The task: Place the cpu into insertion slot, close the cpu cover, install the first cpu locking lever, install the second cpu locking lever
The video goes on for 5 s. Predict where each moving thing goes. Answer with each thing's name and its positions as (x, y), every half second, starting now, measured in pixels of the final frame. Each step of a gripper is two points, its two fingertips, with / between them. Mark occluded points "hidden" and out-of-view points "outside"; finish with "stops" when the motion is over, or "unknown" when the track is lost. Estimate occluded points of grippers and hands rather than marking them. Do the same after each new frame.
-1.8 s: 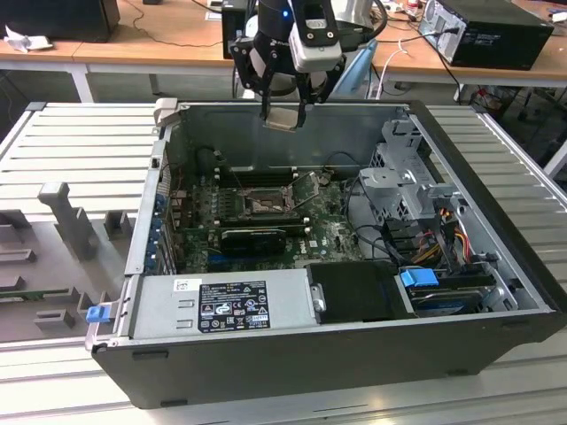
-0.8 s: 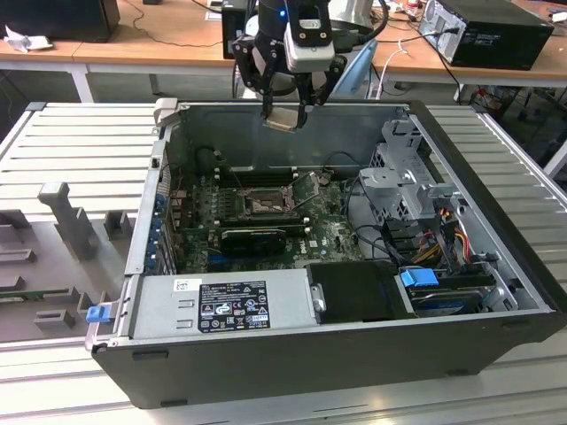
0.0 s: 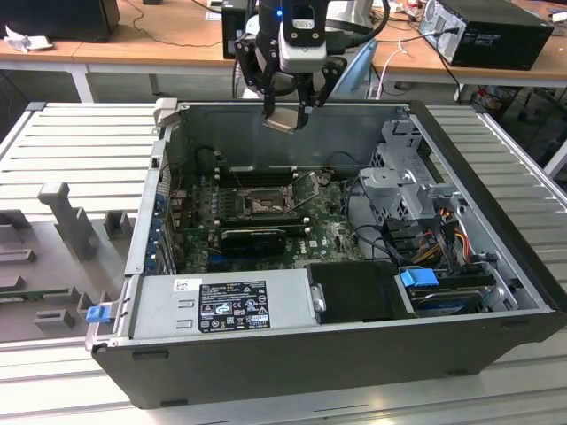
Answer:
gripper: (300, 129)/(272, 119) (301, 130)/(273, 119) (301, 131)/(275, 119) (301, 131)/(276, 119) (301, 132)/(277, 119) (301, 133)/(277, 119) (301, 133)/(278, 119) (301, 134)/(279, 119) (301, 135)/(281, 120) stops

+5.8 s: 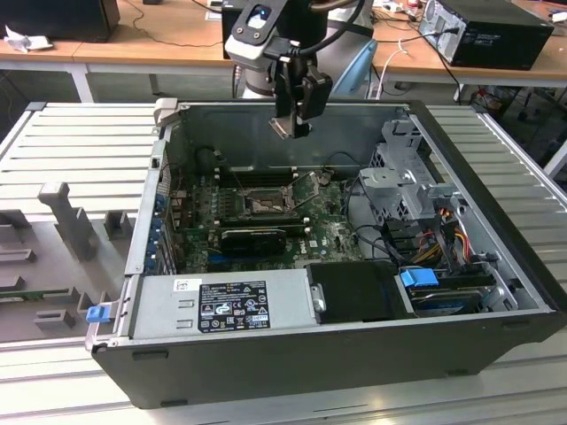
square silver CPU: (290, 126) (290, 126) (291, 127) (291, 128) (291, 129) (291, 130) (291, 131) (291, 132) (291, 136) (290, 141) (290, 146)
gripper: (299, 139)/(285, 122) (299, 139)/(286, 122) (299, 140)/(286, 122) (298, 141)/(287, 123) (298, 142)/(289, 124) (295, 145)/(289, 126) (294, 146)/(289, 127) (293, 147)/(289, 128) (292, 149)/(289, 130) (292, 154)/(289, 135) (291, 158)/(288, 140)

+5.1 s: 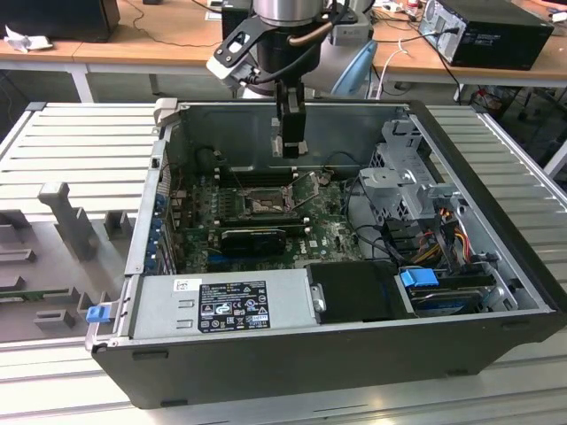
square silver CPU: (290, 147) (290, 149) (289, 151) (289, 152) (287, 161) (285, 166) (285, 169) (284, 172) (284, 175) (283, 178) (283, 181)
gripper: (291, 160)/(288, 141) (290, 163)/(287, 144) (290, 165)/(287, 146) (290, 167)/(287, 148) (288, 175)/(286, 156) (286, 179)/(284, 160) (285, 182)/(283, 163) (285, 185)/(283, 165) (285, 187)/(282, 168) (284, 190)/(282, 171) (283, 196)/(281, 177)

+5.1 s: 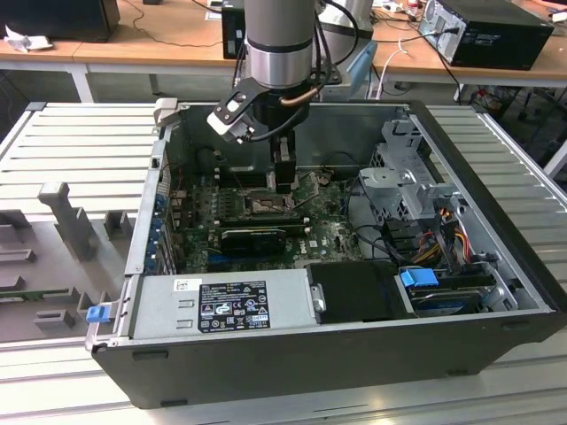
square silver CPU: (283, 182) (279, 186) (275, 190) (273, 192) (272, 193) (272, 194) (270, 195) (267, 197) stops
gripper: (283, 196)/(281, 177) (277, 200)/(275, 181) (274, 203)/(271, 184) (273, 206)/(270, 187) (272, 208)/(270, 189) (272, 208)/(270, 189) (272, 210)/(269, 191) (268, 210)/(266, 191) (267, 213)/(265, 195) stops

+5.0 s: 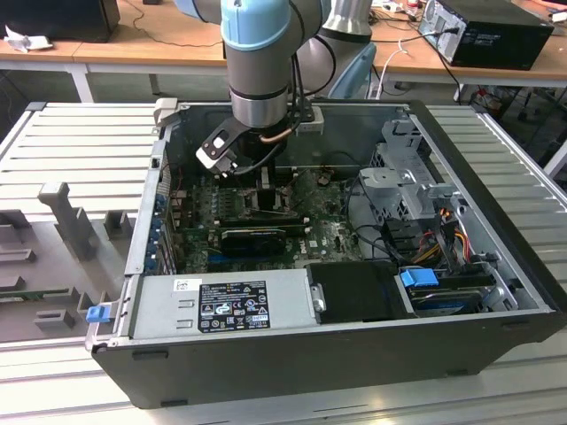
gripper: (266, 215)/(265, 197) (266, 215)/(265, 197) (266, 217)/(264, 195) (268, 215)/(266, 194) (270, 215)/(267, 194) (270, 215)/(267, 193) (270, 212)/(268, 191) (270, 208)/(268, 187) (270, 204)/(269, 194) (269, 200)/(269, 199) (270, 196)/(270, 196)

